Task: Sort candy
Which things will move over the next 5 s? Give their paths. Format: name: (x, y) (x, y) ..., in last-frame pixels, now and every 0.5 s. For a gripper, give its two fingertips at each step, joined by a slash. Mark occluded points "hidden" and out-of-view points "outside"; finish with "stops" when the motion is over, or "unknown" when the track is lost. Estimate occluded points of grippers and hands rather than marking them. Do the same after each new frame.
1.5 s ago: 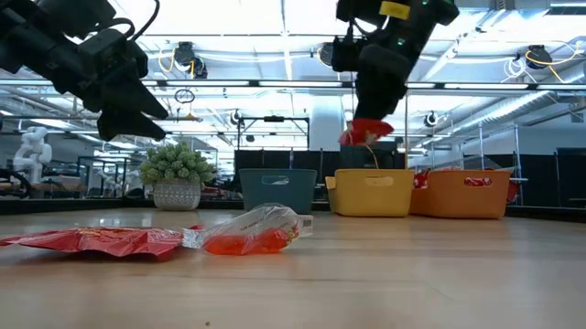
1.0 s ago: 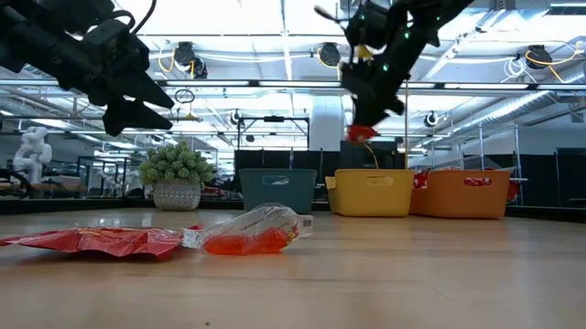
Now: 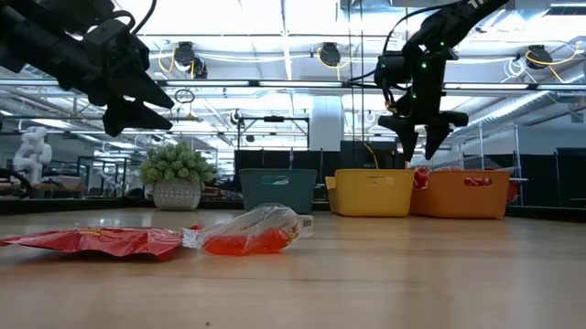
orange-red candy in clear wrapper: (248, 231) (248, 231) (248, 231) (248, 231) (252, 229) (255, 173) (254, 108) (265, 147) (276, 185) stops
large red candy bag: (103, 241) (103, 241) (103, 241) (103, 241) (103, 241) (103, 241) (103, 241) (103, 241) (103, 241) (103, 241) (207, 245)
robot's left gripper: (172, 127)/(173, 107) (172, 127)/(173, 107) (172, 127)/(173, 107) (172, 127)/(173, 107) (171, 129)/(172, 108) (171, 130)/(173, 110) (171, 130)/(173, 109) (170, 134)/(174, 105) (169, 138)/(165, 106) (171, 175)/(151, 150) (193, 280)/(163, 315)
robot's right gripper: (409, 163)/(427, 161) (410, 163)/(431, 161) (336, 127)/(347, 140) (331, 145)/(310, 154) (254, 266)/(247, 260) (264, 135)/(264, 135) (255, 122)/(256, 123) (266, 137)/(280, 142) (308, 131)/(321, 138) (361, 106)/(371, 115) outside/(508, 47)

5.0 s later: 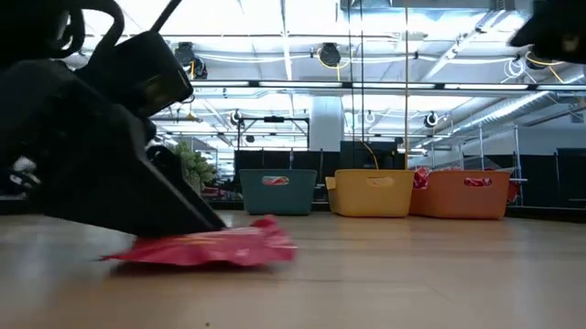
large red candy bag: (207, 245) (254, 244) (300, 243) (354, 183) (410, 107) (434, 120) (450, 155) (457, 169) stops
robot's left gripper: (193, 280)/(163, 315) (278, 194)/(295, 197) (282, 240)/(286, 261) (341, 211)/(343, 213) (418, 99)/(419, 99) (447, 121)/(449, 120) (438, 127)/(449, 125) (412, 75)/(422, 69) (377, 45)/(383, 33) (286, 70)/(286, 54) (256, 48)/(252, 30)
robot's right gripper: outside/(508, 47) outside outside outside outside/(551, 51) (480, 45)/(501, 83) (475, 44)/(497, 83) (569, 75)/(550, 106) (532, 126)/(520, 133) (487, 141)/(476, 148) (453, 123)/(443, 136)

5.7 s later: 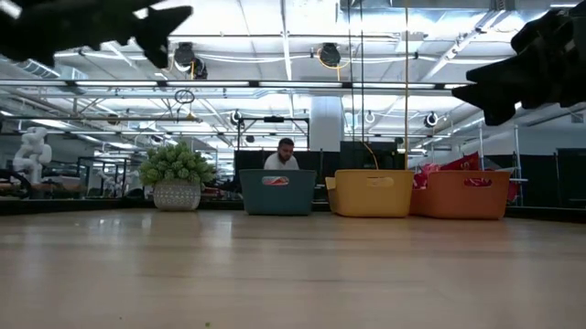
robot's left gripper: (197, 11)/outside (152, 20)/outside (141, 33)/(122, 14) (144, 79)/(127, 63) stops

